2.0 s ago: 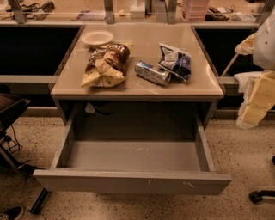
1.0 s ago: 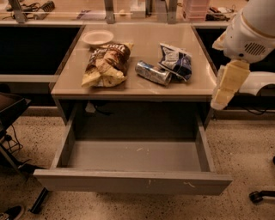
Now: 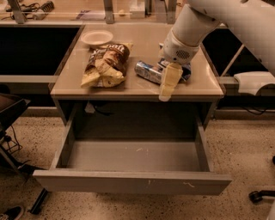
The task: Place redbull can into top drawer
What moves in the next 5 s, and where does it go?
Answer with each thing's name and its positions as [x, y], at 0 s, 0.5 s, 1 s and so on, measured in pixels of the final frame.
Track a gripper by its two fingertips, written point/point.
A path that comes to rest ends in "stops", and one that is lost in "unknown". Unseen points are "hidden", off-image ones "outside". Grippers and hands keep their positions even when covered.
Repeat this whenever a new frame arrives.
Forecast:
silver and blue Red Bull can: [153, 73] [153, 73] [153, 73] [153, 73] [153, 73] [153, 73] [152, 74] [151, 76] [150, 76] [159, 77] [192, 75]
blue chip bag: [176, 62] [176, 62] [176, 62] [176, 62] [176, 62] [176, 62] [176, 62] [176, 62] [176, 62] [182, 63] [187, 64]
robot gripper: [164, 99]/[160, 55] [160, 97]/[155, 53] [154, 90]/[147, 50] [153, 91]/[147, 51] [150, 93]/[147, 54] [150, 94]/[148, 55] [151, 97]/[152, 59] [150, 96]/[151, 60] [148, 95]/[149, 63] [156, 86]/[157, 68] [187, 84]/[189, 68]

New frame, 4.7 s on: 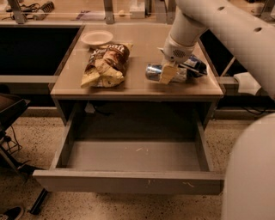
silver and blue Red Bull can: [166, 73] [205, 76] [218, 76] [193, 92] [175, 101] [164, 108] [163, 121] [155, 134] [149, 137] [154, 136] [155, 138]
robot gripper: [163, 82]/[164, 66] [199, 85]/[201, 69] [211, 86]/[214, 70] [185, 102]/[191, 85] [167, 110]/[174, 93] [157, 116]/[164, 102] [156, 128]/[164, 115] [149, 141]/[157, 128] [143, 142]/[150, 131] [148, 140]/[156, 130] [149, 142]/[156, 132]

